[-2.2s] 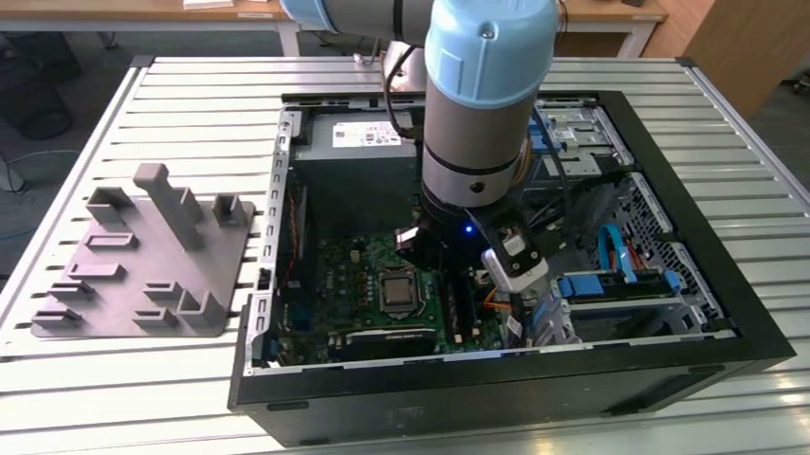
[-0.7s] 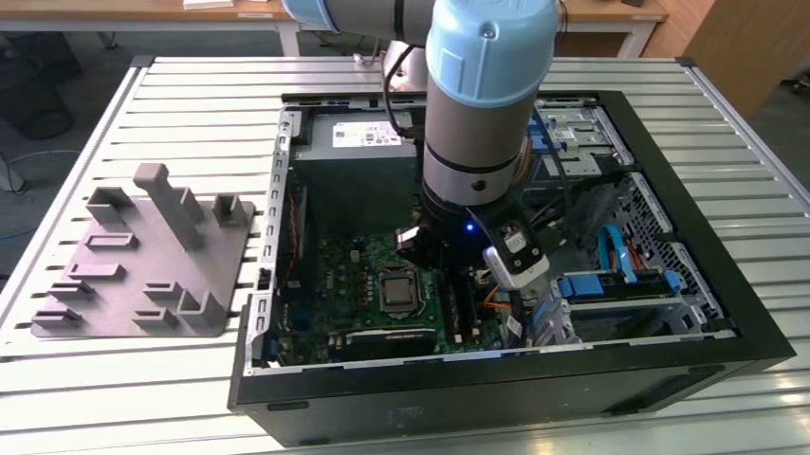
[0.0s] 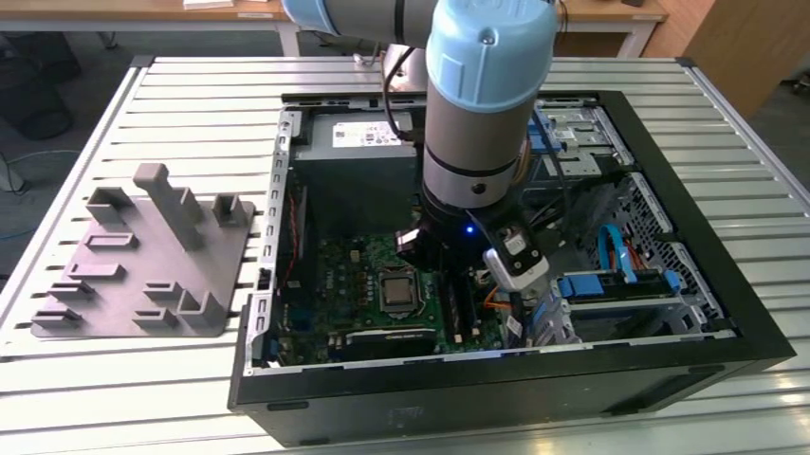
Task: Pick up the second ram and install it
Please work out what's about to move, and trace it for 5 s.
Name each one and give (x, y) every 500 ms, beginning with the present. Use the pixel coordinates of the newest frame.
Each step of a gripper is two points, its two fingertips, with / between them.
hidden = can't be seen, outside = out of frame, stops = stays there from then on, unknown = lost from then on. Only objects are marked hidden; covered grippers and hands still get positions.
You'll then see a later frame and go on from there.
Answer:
gripper: (458, 282)/(454, 282) (457, 284)/(454, 284) (457, 284)/(454, 284) (460, 284)/(451, 285) (462, 275)/(453, 276) (463, 266)/(454, 267) (459, 264)/(459, 264) stops

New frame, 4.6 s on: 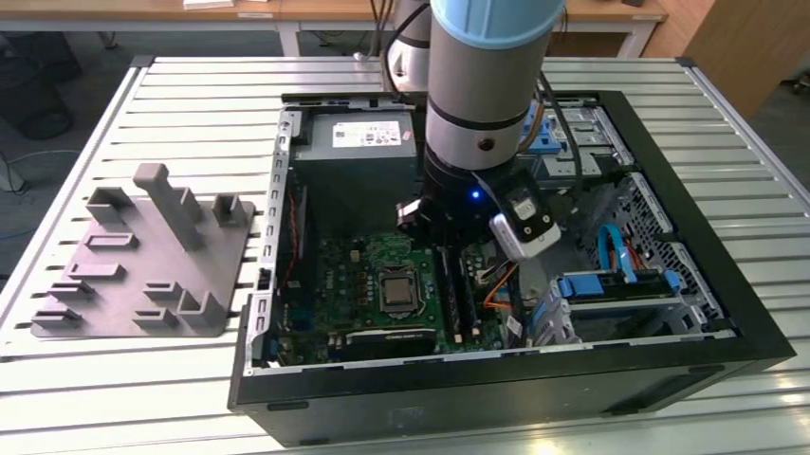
gripper: (459, 262)/(458, 262) (456, 257)/(456, 257) (453, 248)/(453, 248) (452, 246)/(452, 246) (451, 249)/(451, 249) (452, 246)/(452, 246) (453, 246)/(453, 246) (455, 260)/(455, 260) (457, 275)/(457, 275) (459, 291)/(459, 291) (461, 302)/(461, 302)

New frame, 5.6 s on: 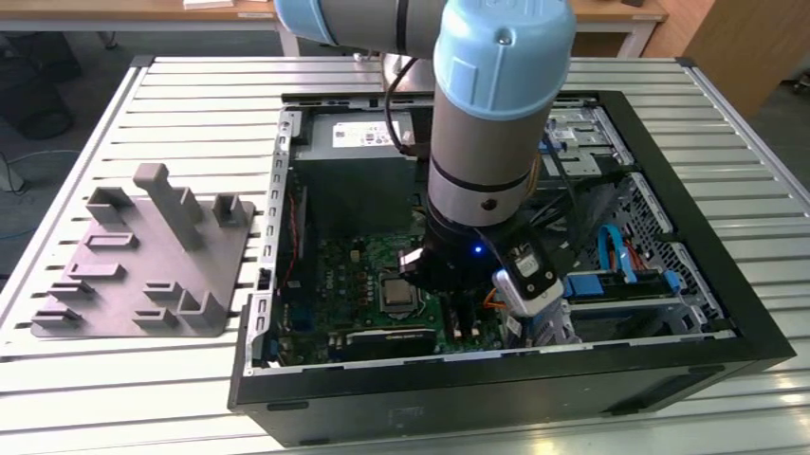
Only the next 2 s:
gripper: (460, 308)/(460, 308) (461, 307)/(461, 307) (462, 302)/(462, 302) (459, 286)/(459, 286) (456, 272)/(456, 272)

